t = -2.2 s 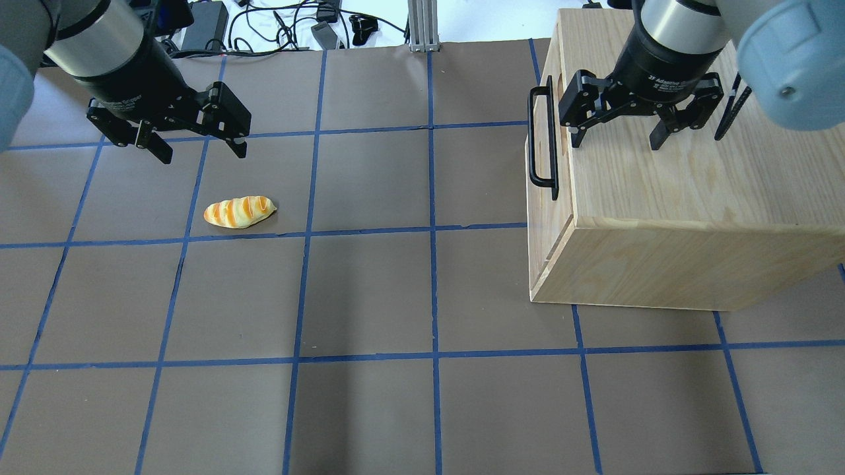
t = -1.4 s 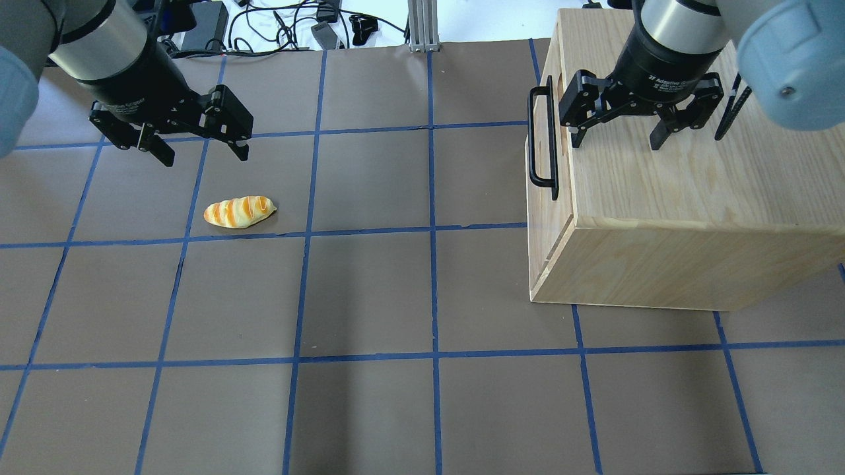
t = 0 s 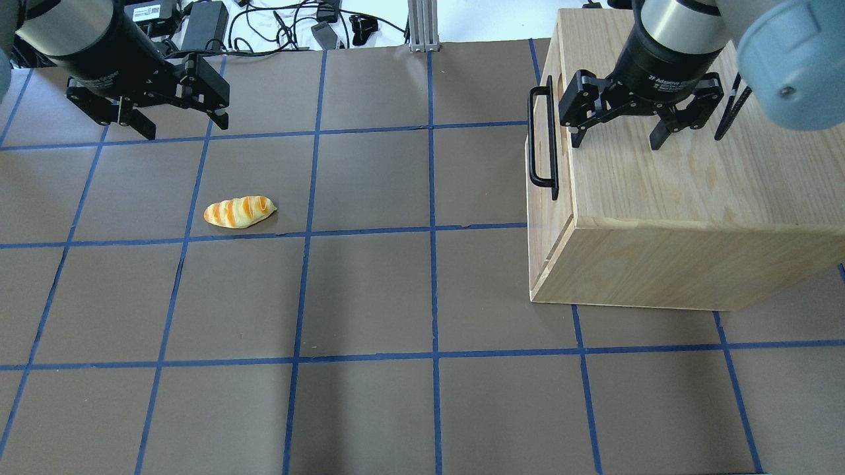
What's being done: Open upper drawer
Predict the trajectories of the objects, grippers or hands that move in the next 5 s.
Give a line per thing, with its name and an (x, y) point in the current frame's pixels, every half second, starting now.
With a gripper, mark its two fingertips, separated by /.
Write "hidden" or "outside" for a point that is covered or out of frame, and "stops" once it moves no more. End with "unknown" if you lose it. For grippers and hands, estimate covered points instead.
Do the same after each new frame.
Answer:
robot's left gripper: (157, 134)/(224, 124) (203, 119)/(264, 106) (289, 113)/(348, 96) (356, 122)/(413, 101) (411, 130)/(467, 108) (446, 138)/(503, 117) (464, 150)/(520, 128) (476, 154)/(532, 131) (484, 163)/(540, 139) (484, 167)/(539, 144) (482, 168)/(537, 147)

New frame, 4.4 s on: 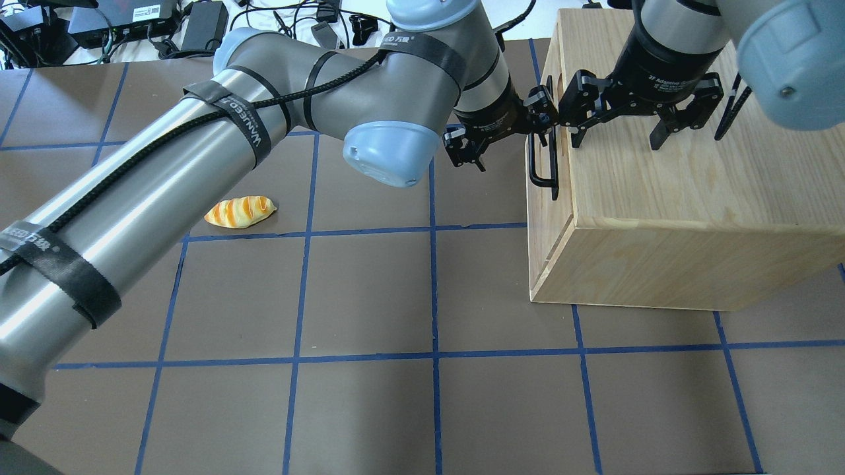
wooden upper drawer with black handle: (676, 137) (674, 137) (672, 137) (664, 137) (654, 137) (643, 137) (628, 137) (610, 137) (588, 137) (569, 137) (556, 137)
robot's left gripper: (484, 166)/(540, 143) (483, 168)/(537, 146) (480, 167)/(534, 146) (469, 164)/(524, 146) (461, 161)/(516, 143) (449, 155)/(504, 136) (433, 147)/(488, 130) (417, 142)/(471, 125) (395, 134)/(449, 118) (379, 128)/(432, 112) (366, 125)/(419, 109)

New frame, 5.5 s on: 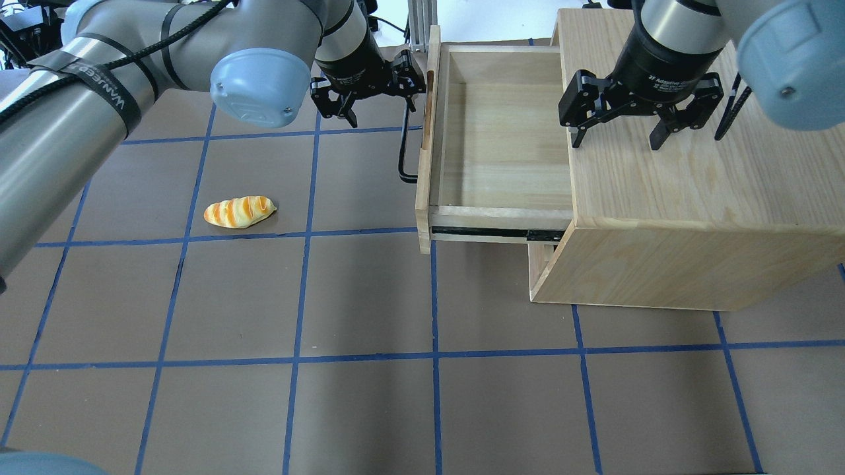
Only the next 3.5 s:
robot's left gripper: (357, 122)/(410, 107) (347, 120)/(400, 105) (341, 115)/(395, 100) (298, 104)/(355, 88) (208, 107)/(271, 93) (168, 131)/(236, 121) (178, 146)/(245, 136) (178, 147)/(245, 138)

